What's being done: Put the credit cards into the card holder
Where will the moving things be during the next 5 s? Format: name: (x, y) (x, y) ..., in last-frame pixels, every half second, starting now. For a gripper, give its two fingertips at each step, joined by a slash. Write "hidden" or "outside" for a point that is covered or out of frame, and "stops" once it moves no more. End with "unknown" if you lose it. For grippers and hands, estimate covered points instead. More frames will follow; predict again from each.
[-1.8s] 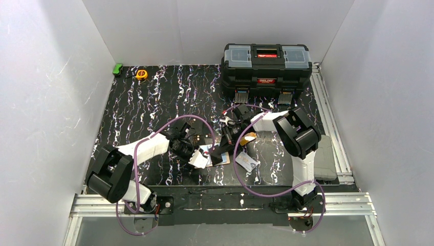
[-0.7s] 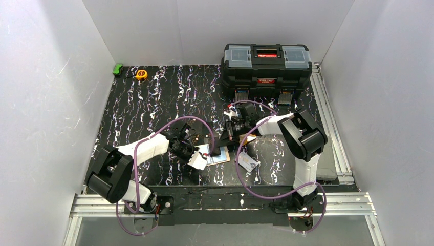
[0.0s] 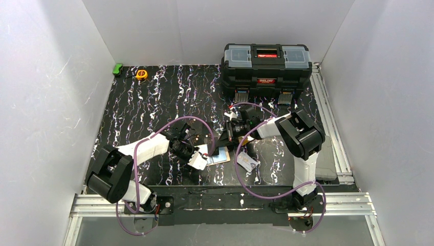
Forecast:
black credit card: (214, 149) (214, 149) (214, 154) (214, 155) (214, 156) (213, 156) (211, 157) (210, 157) (209, 158) stops
right gripper: (216, 144)/(218, 147) (215, 145)/(217, 147) (214, 149)/(216, 151) (214, 150)/(216, 152) (214, 151)/(216, 153) (213, 151)/(216, 153) (211, 153)/(214, 155) (211, 155)/(214, 157) (210, 157)/(212, 159) stops

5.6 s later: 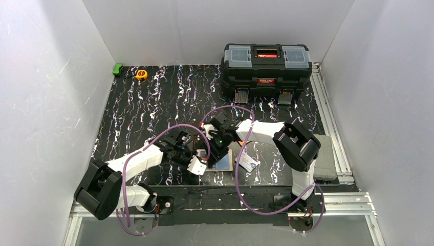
left gripper: (201, 166)/(204, 160) (201, 166)/(204, 160) (201, 165)/(204, 158) (201, 155)/(204, 146) (207, 150)/(209, 137) (218, 161)/(223, 147) (233, 164)/(239, 150) (238, 163)/(243, 150) (240, 164)/(245, 151) (242, 165)/(247, 152) (244, 165)/(249, 152)
right gripper: (208, 162)/(211, 164) (207, 160)/(210, 162) (212, 155)/(216, 156) (237, 137)/(243, 137) (239, 146)/(247, 147) (243, 152)/(254, 156) (245, 155)/(256, 160) (248, 155)/(256, 161) stops

